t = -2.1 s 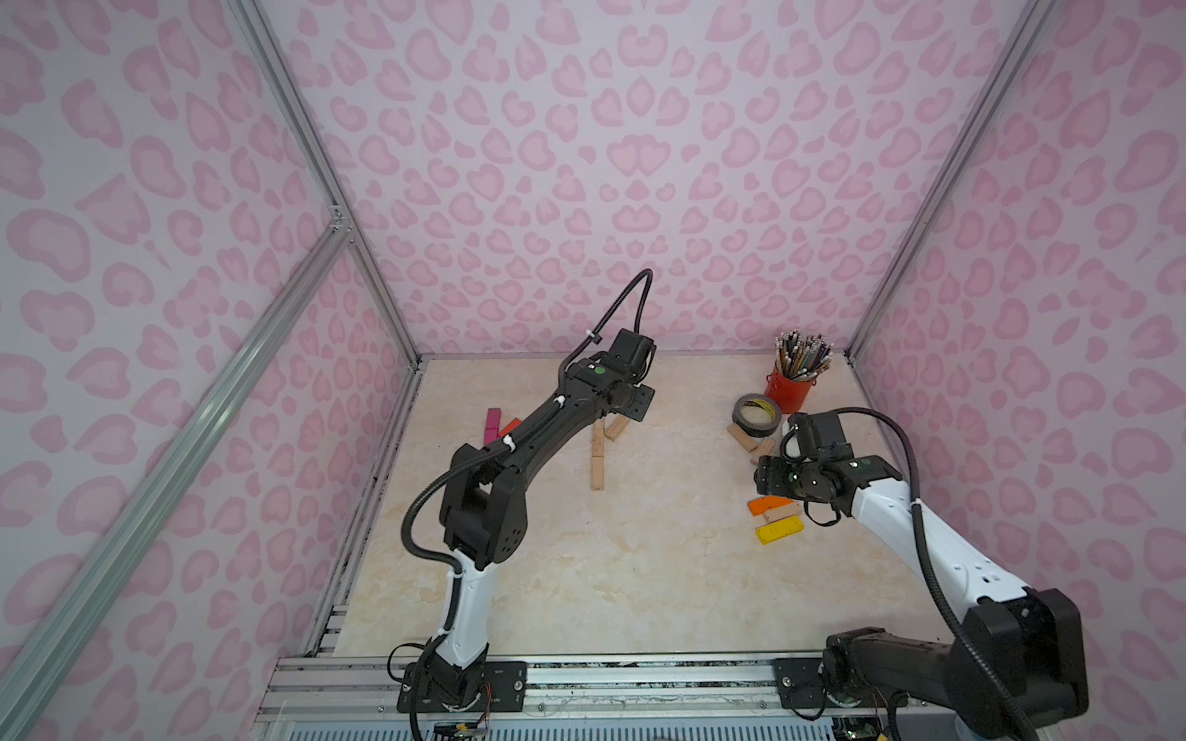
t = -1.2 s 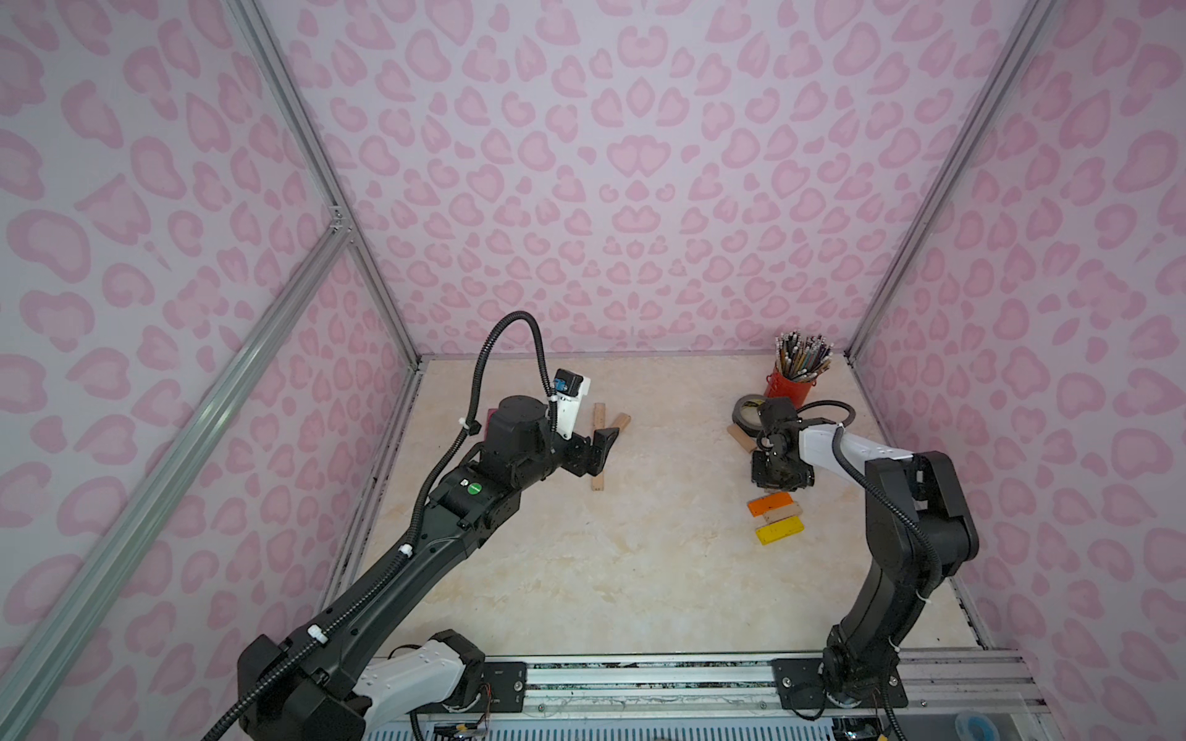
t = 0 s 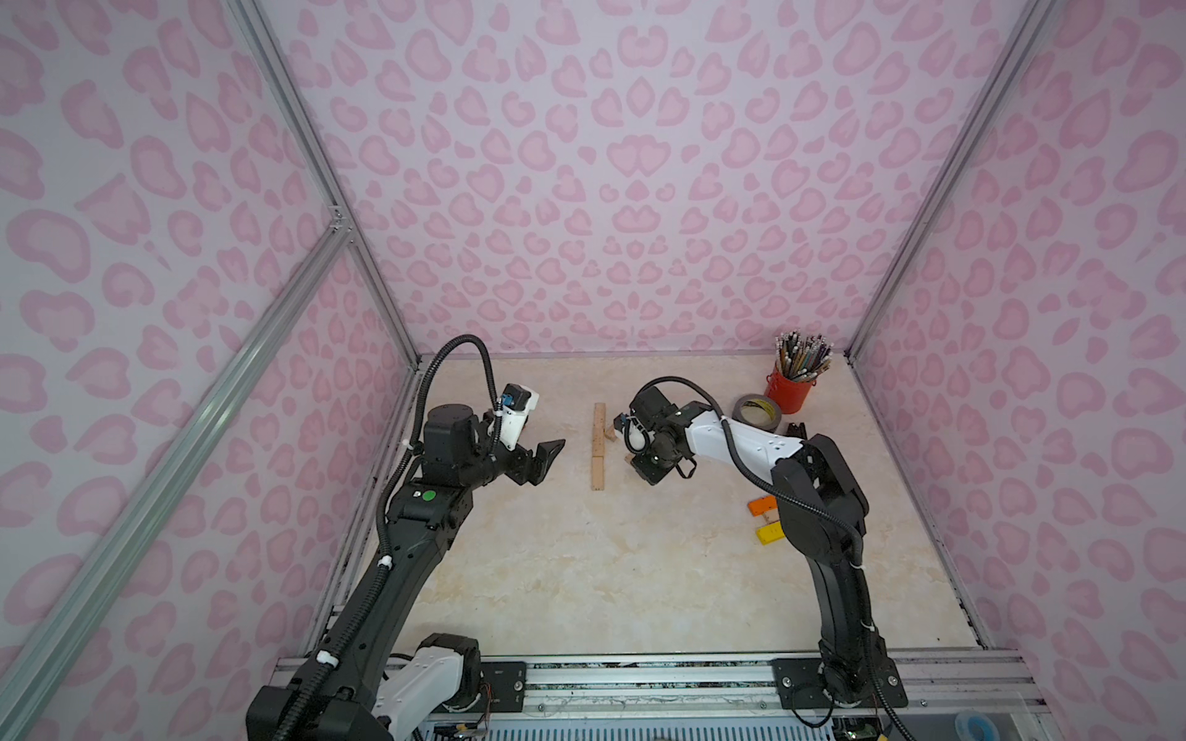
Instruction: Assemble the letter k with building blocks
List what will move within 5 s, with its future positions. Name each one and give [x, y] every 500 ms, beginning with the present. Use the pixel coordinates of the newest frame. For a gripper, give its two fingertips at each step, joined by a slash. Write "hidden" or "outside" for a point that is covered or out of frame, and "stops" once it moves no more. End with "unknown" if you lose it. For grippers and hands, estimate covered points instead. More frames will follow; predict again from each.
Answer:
wooden block 1: [641, 467] [632, 461] [630, 459] [628, 458] stops
robot's left gripper: [528, 419]/[561, 442] [534, 425]/[564, 452] [532, 425]/[562, 451] [532, 425]/[562, 451] [531, 425]/[562, 451] [531, 425]/[561, 450] [530, 425]/[560, 450] [530, 425]/[560, 450] [529, 423]/[560, 449] [570, 429]/[595, 463] [575, 434]/[597, 471]
robot's right gripper: [642, 475]/[648, 469] [631, 475]/[641, 462] [634, 469]/[641, 461] [630, 468]/[637, 461] [625, 461]/[631, 455] [621, 459]/[628, 452] [619, 462]/[627, 455] [618, 463]/[627, 455] [623, 453]/[641, 439] [716, 433]/[748, 429] [731, 441]/[758, 435]

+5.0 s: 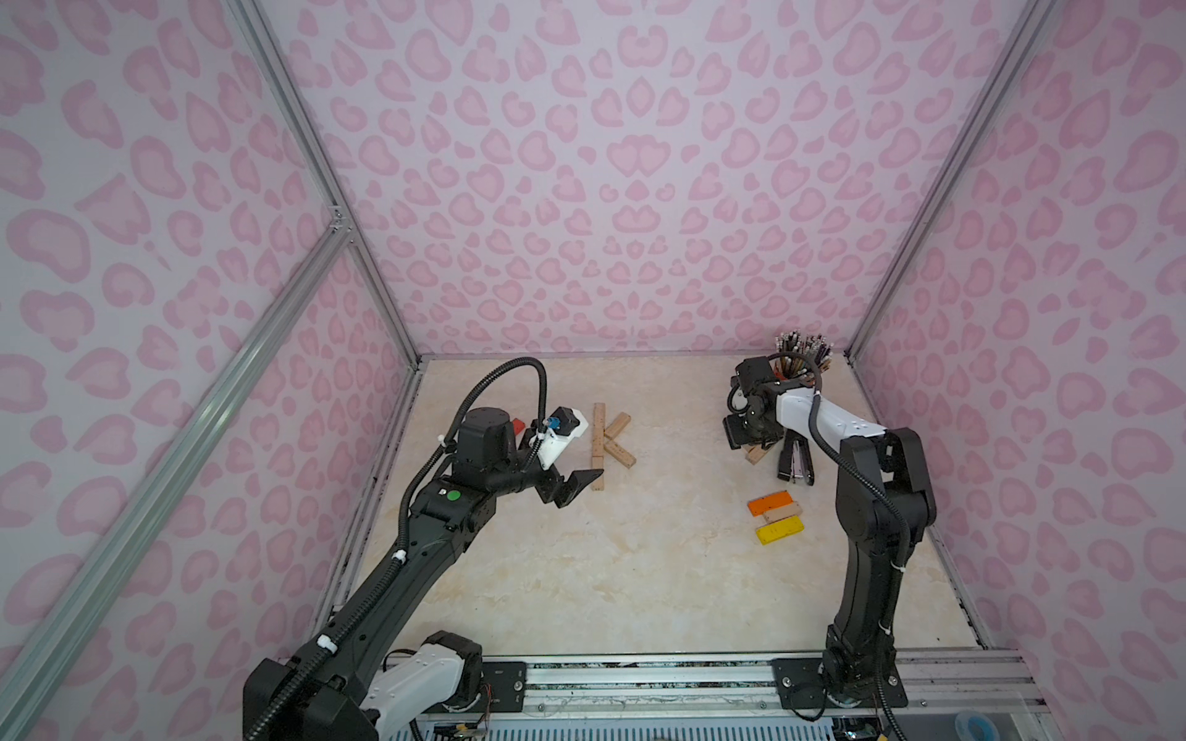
wooden block 2: hidden [743, 437] [732, 434] [691, 423] [670, 417] stops
robot's right gripper: [731, 441]/[758, 435] [729, 444]/[756, 439] [730, 439]/[739, 438] [689, 423]/[698, 422] [663, 410]/[672, 410] [661, 415]/[674, 416] [658, 399]/[679, 400] [712, 410]/[741, 413] [743, 441]/[768, 449] [747, 446]/[765, 455] [750, 448]/[758, 451]

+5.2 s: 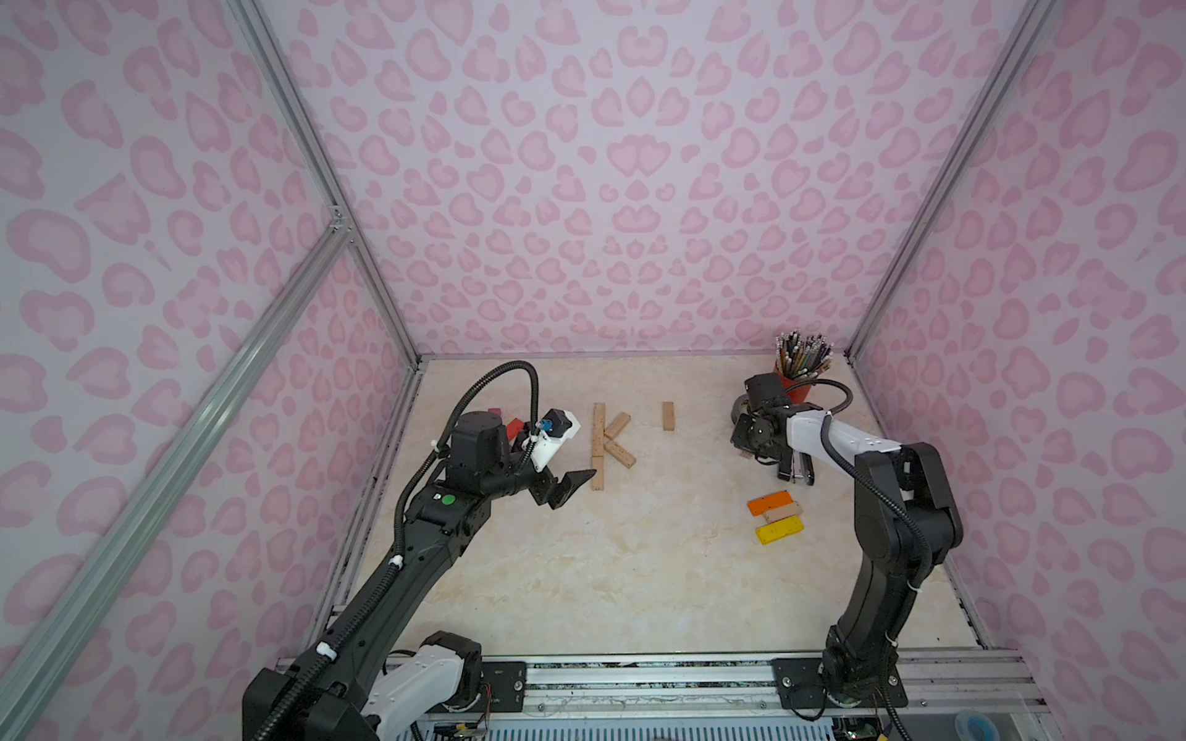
wooden block 3: [756, 450] hidden hidden [673, 446] stops
robot's right gripper: [742, 441]/[750, 445] [688, 436]/[697, 437] [668, 443]/[676, 444] [664, 446]/[672, 447] [663, 442]/[674, 443] [662, 441]/[676, 442] [663, 441]/[675, 442] [665, 427]/[685, 429] [747, 441]/[772, 451] [771, 504]/[793, 518] [775, 504]/[787, 510]

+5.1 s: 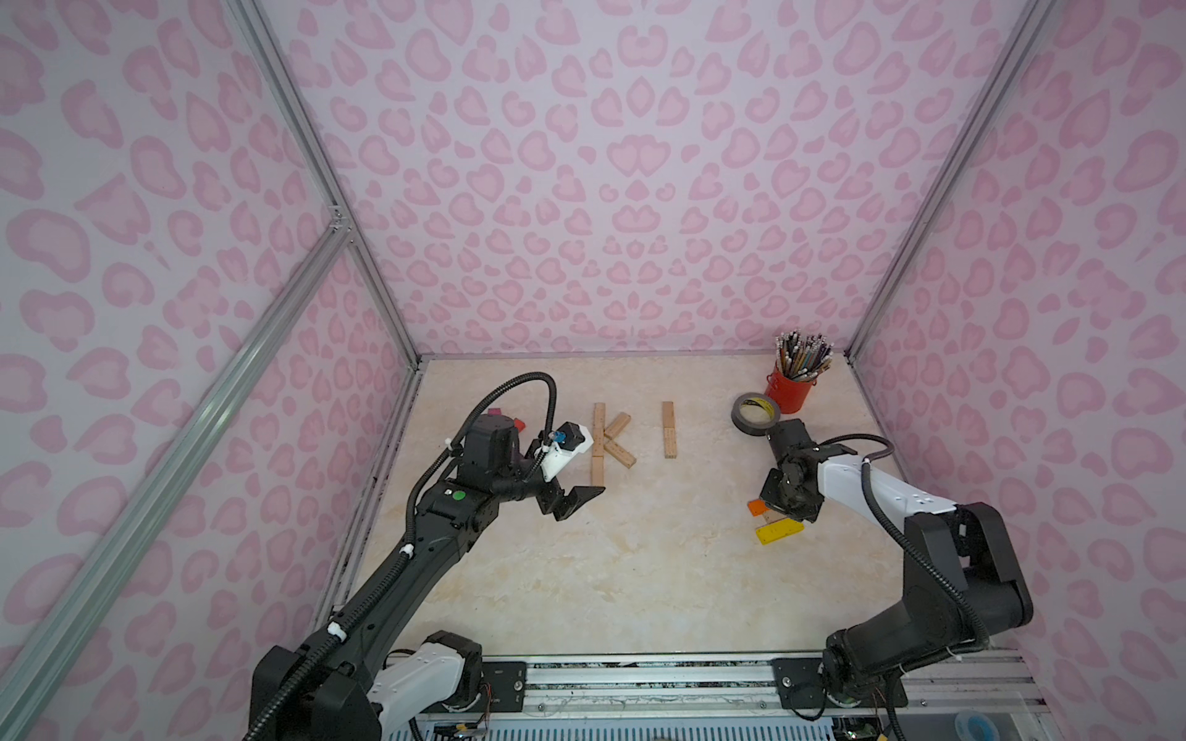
wooden block 4: [782, 513] [782, 513] [786, 524] [786, 524] [787, 525] [788, 527] [779, 512] [742, 485] [688, 481] [674, 485] [673, 481]
yellow block: [780, 530] [780, 530] [778, 541] [778, 541] [783, 548] stops
robot's right gripper: [777, 505]/[789, 511] [785, 504]/[798, 509] [785, 512]/[803, 521] [766, 510]/[801, 521] [762, 522]/[798, 531] [776, 526]/[801, 532] [788, 514]/[797, 516] [724, 473]/[734, 475] [680, 478]/[689, 479] [667, 483]/[678, 483] [666, 477]/[678, 478]

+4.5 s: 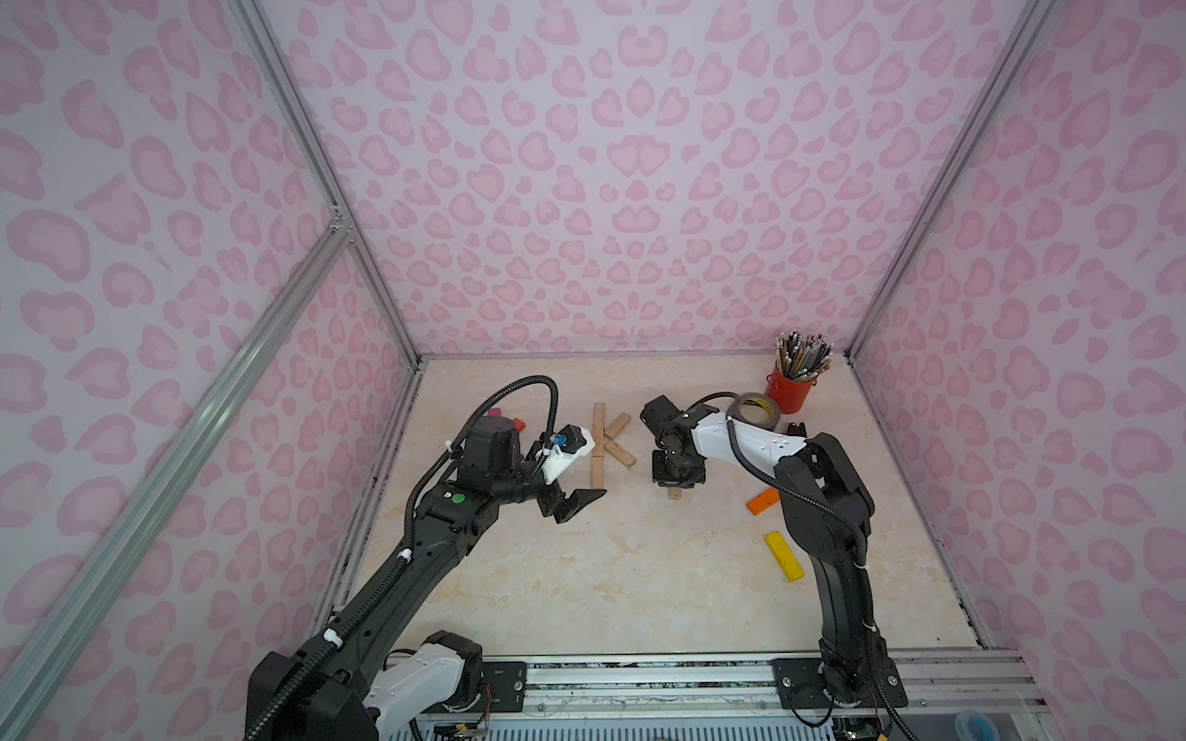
robot's right gripper: [668, 483]/[678, 484] [665, 478]/[678, 478] [667, 473]/[678, 474] [665, 471]/[677, 472] [664, 471]/[676, 472] [664, 471]/[677, 472] [664, 470]/[677, 471] [665, 470]/[678, 470] [664, 469]/[679, 469] [704, 455]/[729, 461] [768, 487]/[788, 500]

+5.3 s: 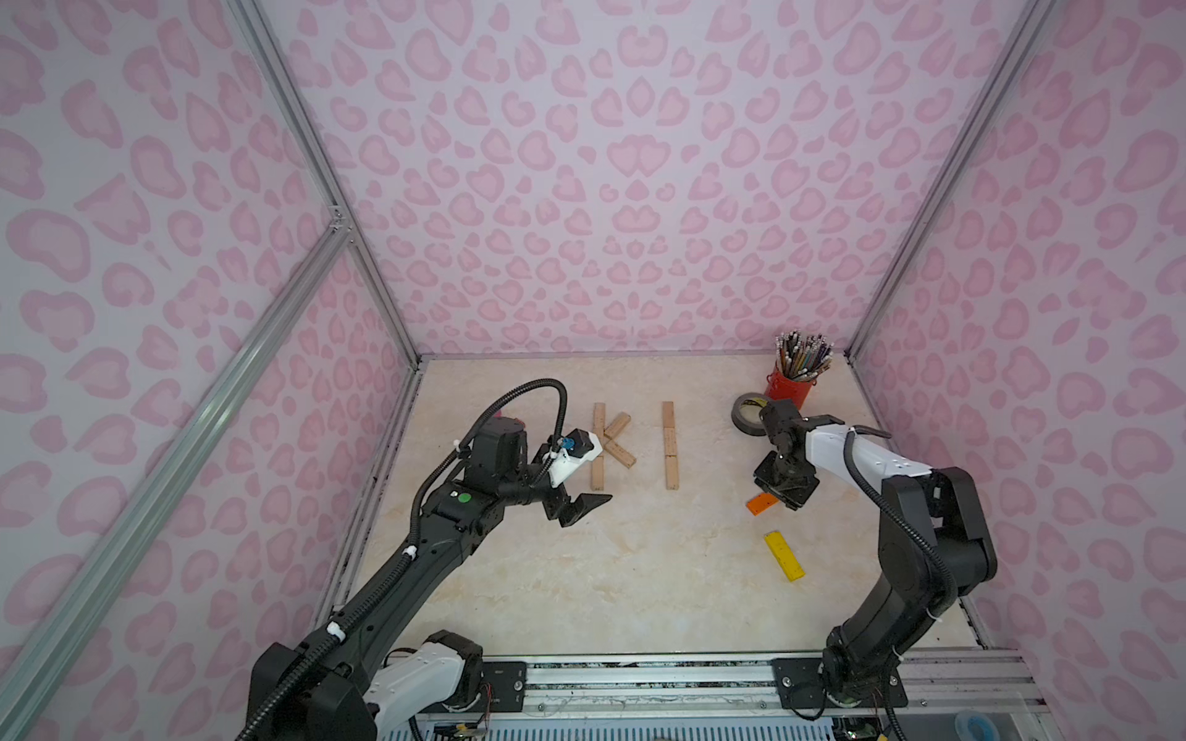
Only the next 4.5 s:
orange block: [765, 498] [767, 500] [765, 500] [721, 451] [706, 439] [696, 432] stops
robot's right gripper: [767, 491]/[787, 504] [761, 494]/[777, 505] [758, 494]/[769, 502] [714, 442]/[723, 451] [698, 424]/[705, 433] [691, 426]/[698, 434] [688, 424]/[699, 435] [694, 403]/[711, 418] [750, 470]/[792, 472] [762, 537]/[805, 542]

